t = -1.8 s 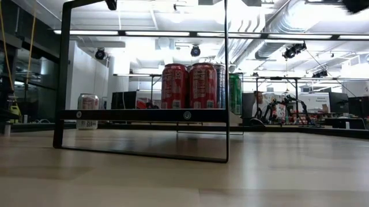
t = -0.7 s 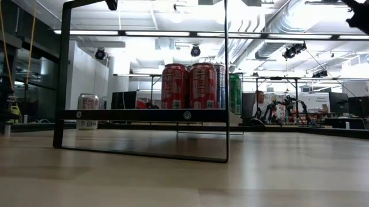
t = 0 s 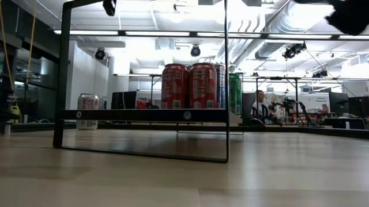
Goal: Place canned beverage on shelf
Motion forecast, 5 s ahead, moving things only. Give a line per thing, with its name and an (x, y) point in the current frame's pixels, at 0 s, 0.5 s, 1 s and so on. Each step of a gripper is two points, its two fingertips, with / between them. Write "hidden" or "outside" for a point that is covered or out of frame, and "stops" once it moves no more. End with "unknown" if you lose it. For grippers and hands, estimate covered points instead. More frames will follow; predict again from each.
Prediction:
red cola can: hidden hidden (266, 48) (247, 66) (239, 81) (235, 87) (234, 88) (234, 88) (234, 88) (234, 88) (230, 87)
red cola can: (203, 89) (203, 89) (203, 89) (203, 89) (202, 89) (197, 89) stops
robot's left gripper: outside outside (133, 10)/(133, 10) (133, 10)/(133, 10) (134, 11)/(134, 11) (134, 11)/(134, 11) (134, 11)/(134, 11) (134, 11)/(134, 11) (136, 6)/(136, 6) (137, 2)/(137, 2) (138, 2)/(138, 2)
robot's right gripper: outside (310, 40)/(331, 52) (255, 31)/(269, 45) (241, 57)/(252, 65) (235, 72)/(243, 75) (228, 74)/(238, 77) (220, 72)/(231, 77) (215, 70)/(225, 75) (237, 32)/(244, 39) (260, 73)/(261, 74) (250, 94)/(250, 94)

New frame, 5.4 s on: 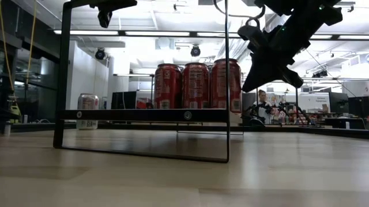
robot's left gripper: (137, 3)/(137, 3) (136, 7)/(136, 7) (131, 31)/(131, 31) (143, 64)/(143, 64) (160, 71)/(160, 71) (163, 82)/(163, 82) (165, 81)/(165, 81) (163, 73)/(163, 73) (145, 10)/(145, 10) outside outside
robot's right gripper: (243, 91)/(243, 91) (237, 84)/(237, 84) (233, 76)/(233, 76) (229, 71)/(229, 71) (223, 48)/(223, 48) (223, 35)/(223, 35) (224, 37)/(224, 37) (224, 38)/(224, 38) (209, 25)/(209, 25) (201, 13)/(201, 13) (202, 6)/(202, 6)

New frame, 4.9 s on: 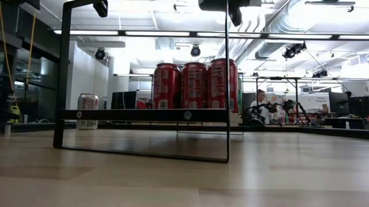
robot's left gripper: outside outside outside outside outside outside (130, 1)/outside (130, 2)/outside (50, 20)/outside outside outside
robot's right gripper: (201, 9)/(201, 9) (213, 3)/(213, 3) outside outside outside outside outside outside outside outside outside

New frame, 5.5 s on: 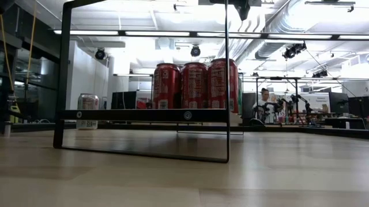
silver soda can: hidden hidden hidden hidden hidden hidden (41, 33) (140, 1) (176, 0) (187, 1) (193, 2)
robot's left gripper: outside outside outside outside outside outside (17, 25)/(30, 8) outside outside outside outside
robot's right gripper: (210, 1)/(210, 1) (210, 3)/(210, 3) (210, 3)/(210, 3) (210, 3)/(210, 3) (210, 4)/(210, 4) (210, 4)/(210, 4) (209, 1)/(209, 1) outside outside outside/(184, 5) outside/(178, 12)

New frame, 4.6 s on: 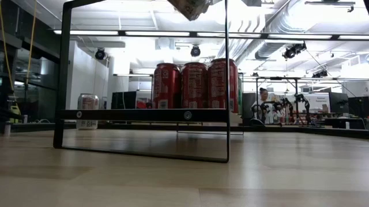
silver soda can: (188, 2) (194, 2) (203, 2) (218, 3) hidden hidden hidden (139, 2) (147, 5) (171, 3) (180, 2)
robot's left gripper: outside outside (169, 2)/outside (150, 6)/outside outside outside outside outside outside outside (174, 1)/outside
robot's right gripper: outside/(180, 9) outside/(178, 11) outside/(195, 11) outside/(214, 15) outside outside outside outside outside/(186, 17) outside/(186, 1) outside

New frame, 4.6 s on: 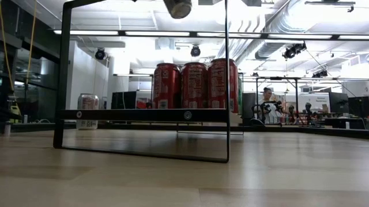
silver soda can: (176, 2) (181, 2) (187, 3) (194, 4) hidden hidden hidden (130, 6) (126, 30) (126, 62) (139, 79)
robot's left gripper: outside (175, 2)/outside outside outside outside outside outside outside (144, 34)/(140, 17) (150, 56)/(140, 47) (162, 74)/(151, 68)
robot's right gripper: outside outside outside (192, 6)/(200, 16) outside outside outside outside outside outside outside

